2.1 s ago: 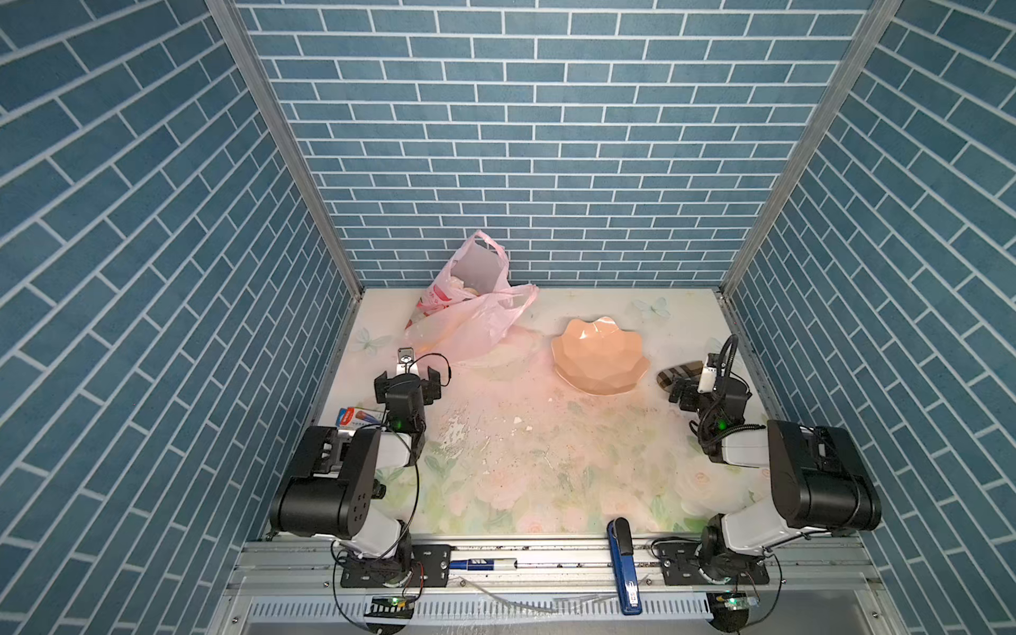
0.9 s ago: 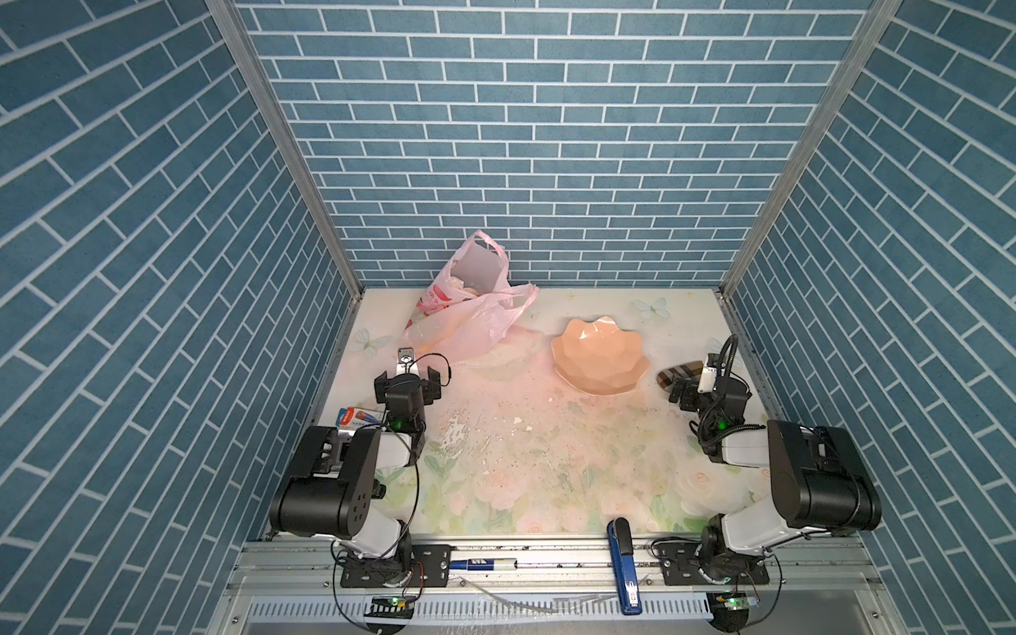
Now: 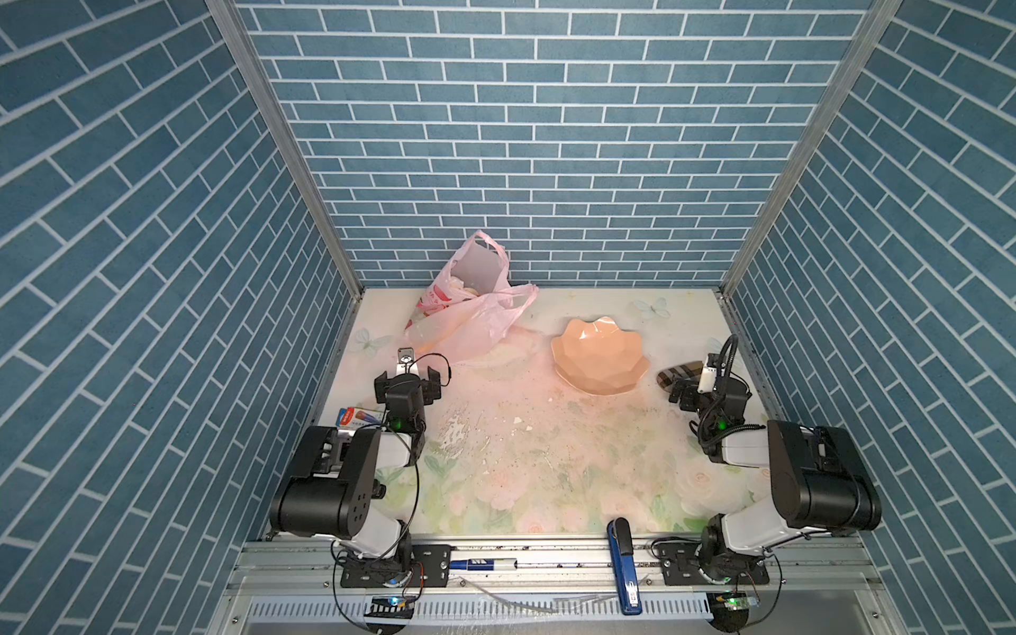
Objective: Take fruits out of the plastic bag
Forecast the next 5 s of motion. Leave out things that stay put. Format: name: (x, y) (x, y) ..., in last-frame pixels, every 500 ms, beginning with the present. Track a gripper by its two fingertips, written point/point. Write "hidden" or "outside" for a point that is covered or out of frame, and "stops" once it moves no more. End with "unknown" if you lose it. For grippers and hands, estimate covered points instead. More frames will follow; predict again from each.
peach scalloped bowl: (599, 356) (599, 356) (599, 356) (599, 356) (599, 356) (596, 356) (581, 356) (579, 416) (584, 429) stops
robot's left gripper: (387, 372)/(427, 368) (363, 334)/(406, 323) (388, 355)/(430, 343) (403, 369)/(445, 360) (405, 371)/(447, 361) (408, 371)/(450, 362) (408, 371)/(449, 361) (408, 374)/(448, 361) (415, 372)/(453, 355) (434, 340)/(471, 325) (482, 301)/(522, 308)
robot's right gripper: (674, 377)/(712, 382) (696, 341)/(736, 353) (684, 354)/(722, 371) (661, 369)/(682, 378) (642, 368)/(660, 376) (634, 369)/(641, 373) (621, 363)/(622, 364) (625, 418)/(626, 419) (628, 438)/(629, 438) (630, 439)/(643, 445) (641, 419)/(663, 427)

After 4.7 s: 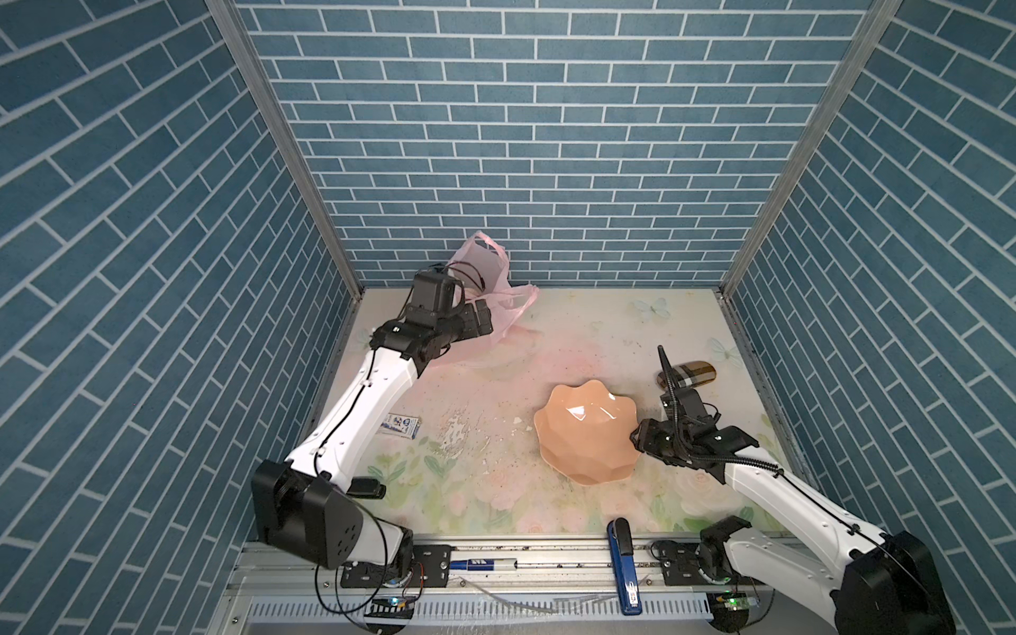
pink plastic bag: (470, 303) (467, 298) (466, 295) (464, 294) (461, 320) (457, 340) stops
robot's left gripper: (449, 321)/(488, 312) (498, 300)/(533, 313) (513, 305)/(522, 309) (473, 329)/(475, 329) (427, 379)/(429, 379) (403, 400)/(405, 400) (399, 407)/(401, 406) (397, 409)/(400, 408) (401, 406)/(404, 405) (397, 408)/(404, 405) (393, 411)/(412, 403)
robot's right gripper: (632, 437)/(649, 445) (645, 406)/(668, 412) (642, 397)/(665, 403) (620, 387)/(640, 390) (552, 353)/(573, 350) (500, 350)/(525, 340) (490, 352)/(515, 342) (478, 341)/(505, 331) (468, 350)/(495, 339) (484, 332)/(512, 326) (491, 332)/(500, 329)

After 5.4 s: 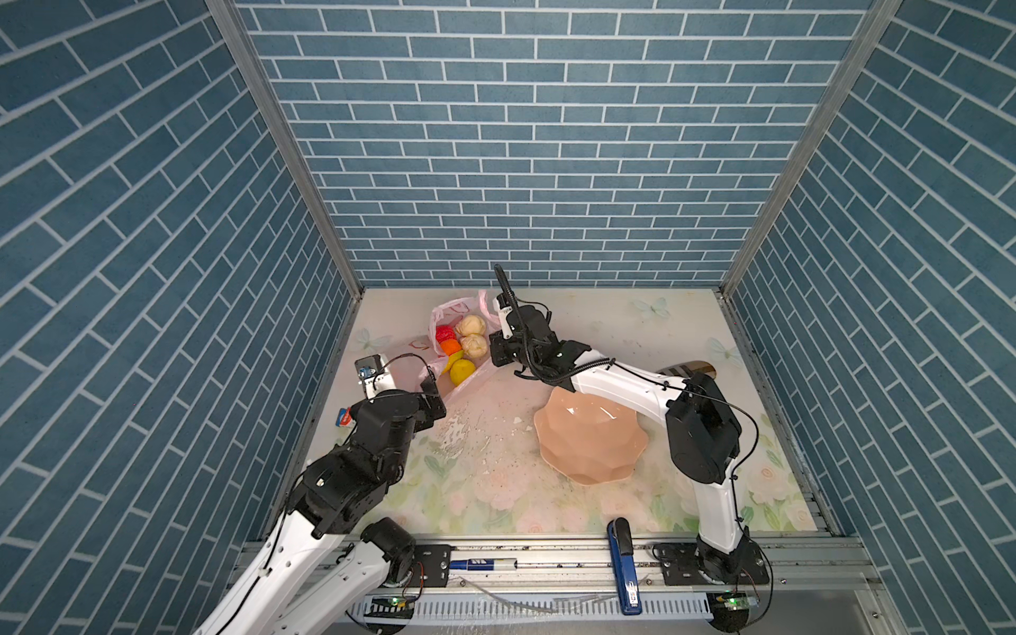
pink plastic bag: (456, 349) (457, 356) (457, 356) (457, 356) (457, 356) (457, 356) (457, 356) (459, 369) (461, 379) stops
yellow lemon: (462, 371) (465, 364) (465, 364) (465, 364) (465, 364) (467, 364) (465, 368) (467, 379) (471, 388) (476, 397) (476, 397)
orange fruit: (451, 348) (454, 348) (455, 349) (457, 351) (460, 354) (460, 354) (459, 354) (458, 358) (461, 364) (470, 371) (470, 370)
yellow banana: (449, 362) (454, 359) hidden hidden hidden hidden (456, 367) (451, 375) (452, 382) stops
red fruit: (444, 333) (448, 333) (450, 335) (454, 337) hidden hidden (454, 341) (454, 348) (454, 351) hidden (470, 359)
beige round fruit: (475, 346) (475, 346) (476, 348) (478, 351) (478, 351) (478, 351) (478, 351) (481, 355) (486, 361) (494, 370) (495, 370)
beige round fruit: (470, 327) (470, 327) (471, 329) (473, 332) (475, 332) (476, 333) (476, 332) hidden hidden hidden (495, 354)
robot's left gripper: (384, 393)/(432, 378) (386, 370)/(438, 362) (425, 373)/(471, 372) (425, 380)/(467, 382) (439, 387)/(479, 393) (437, 393)/(472, 400) (436, 395)/(447, 397) (418, 394)/(418, 394) (407, 423)/(407, 423) (399, 426)/(399, 426) (410, 410)/(410, 410)
robot's right gripper: (488, 338)/(491, 337) (488, 340)/(490, 340) (489, 336)/(490, 336) (489, 338)/(490, 338) (489, 338)/(490, 338) (489, 339)/(490, 339) (489, 339)/(490, 339) (500, 364)/(501, 364) (515, 391)/(515, 391) (519, 404)/(528, 400) (530, 395)/(551, 387)

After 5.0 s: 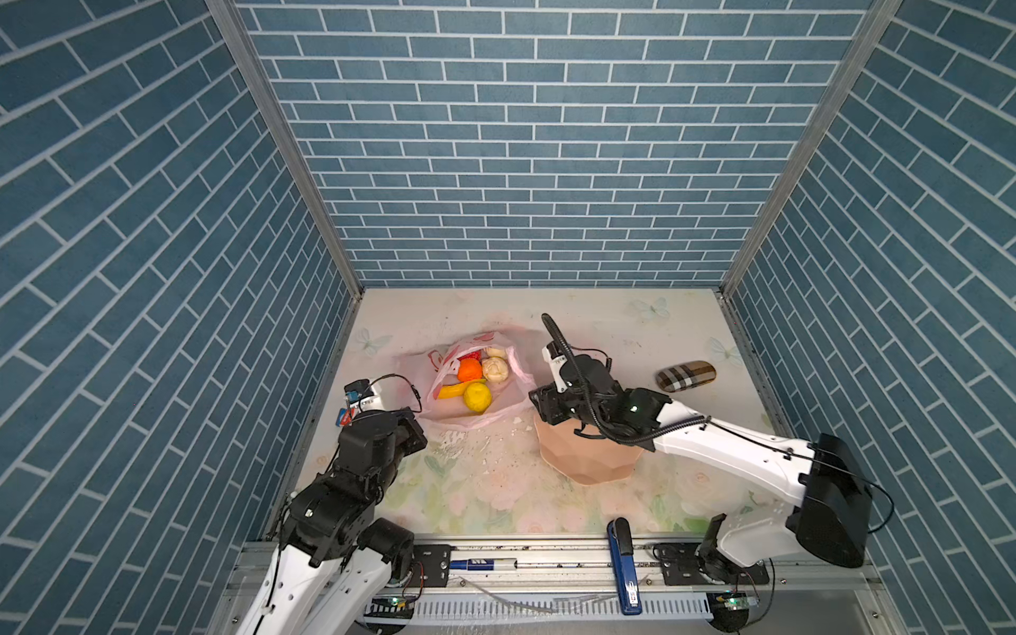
robot's left gripper: (410, 410)/(410, 410) (412, 402)/(412, 402) (411, 402)/(412, 402) (414, 404)/(414, 404) (412, 405)/(412, 405) (406, 419)/(407, 418) (414, 435)/(415, 435) (417, 433)/(418, 433) (418, 425)/(419, 425) stops
robot's right gripper: (530, 395)/(551, 387) (542, 361)/(563, 351) (464, 370)/(475, 363) (466, 392)/(474, 386) (451, 396)/(457, 392) (458, 408)/(468, 402) (461, 386)/(482, 376) (463, 384)/(488, 372) (464, 395)/(489, 384) stops

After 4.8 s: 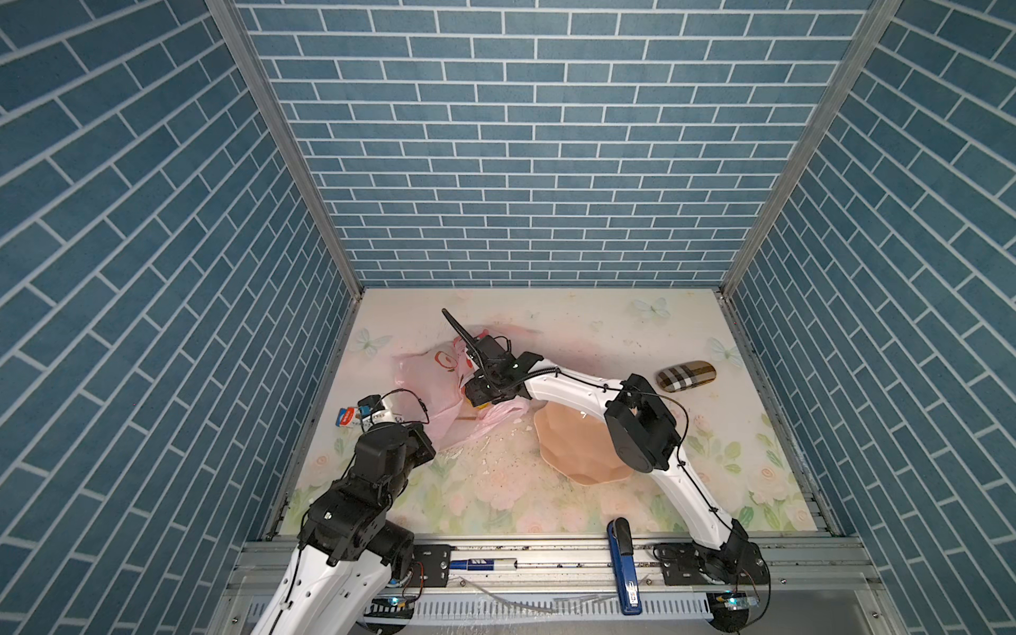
yellow lemon: (476, 398) (473, 395) (465, 394) (500, 380) (578, 411) (584, 429) stops
robot's left gripper: (421, 425)/(421, 424) (419, 414)/(419, 414) (417, 403)/(417, 403) stops
robot's right gripper: (467, 394)/(485, 386) (464, 395)/(481, 385) (455, 392)/(472, 381) (491, 369)/(508, 358) (569, 409)/(589, 404) (574, 423)/(593, 420) (570, 423)/(595, 420) (576, 410)/(601, 406) (498, 370)/(512, 363) (464, 407)/(474, 401) (463, 382)/(477, 376)

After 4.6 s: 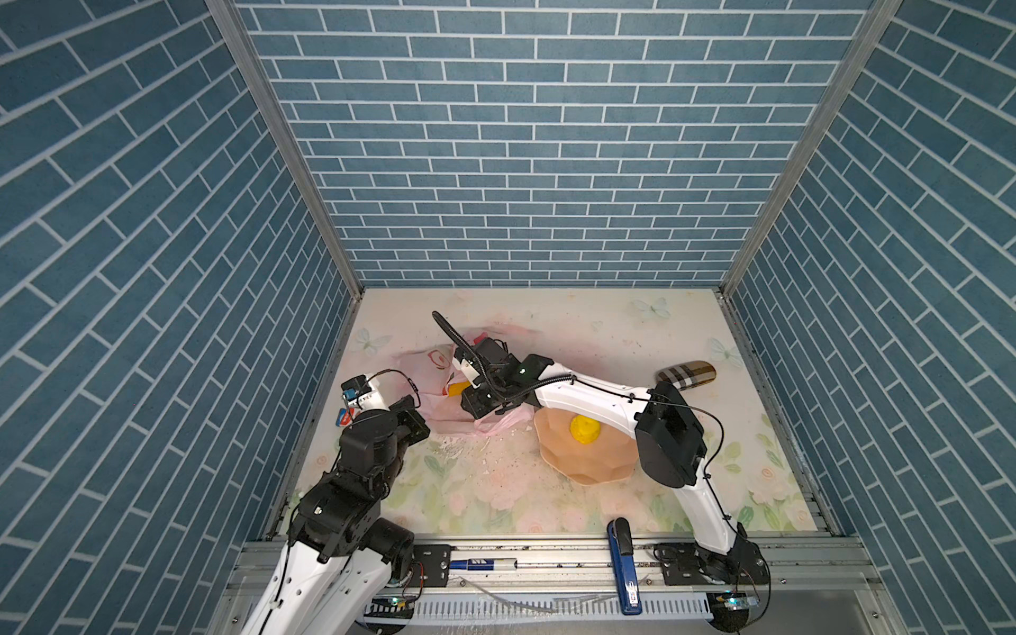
orange fruit: hidden hidden hidden hidden hidden hidden (472, 378) (472, 382) (506, 389) (554, 398) (608, 413)
robot's left gripper: (411, 398)/(411, 398) (416, 403)/(416, 403) (424, 409)/(424, 409) (425, 413)/(426, 413) (426, 414)/(426, 414) (426, 415)/(427, 415) (429, 410)/(430, 410) (426, 404)/(426, 404) stops
robot's right gripper: (463, 406)/(473, 399) (463, 377)/(479, 370) (456, 367)/(481, 358) (453, 367)/(477, 358) (458, 363)/(477, 357) (457, 361)/(475, 356) (465, 377)/(482, 370) (464, 391)/(482, 381) (487, 403)/(504, 392) (554, 402)/(574, 394) (603, 419)/(624, 417)

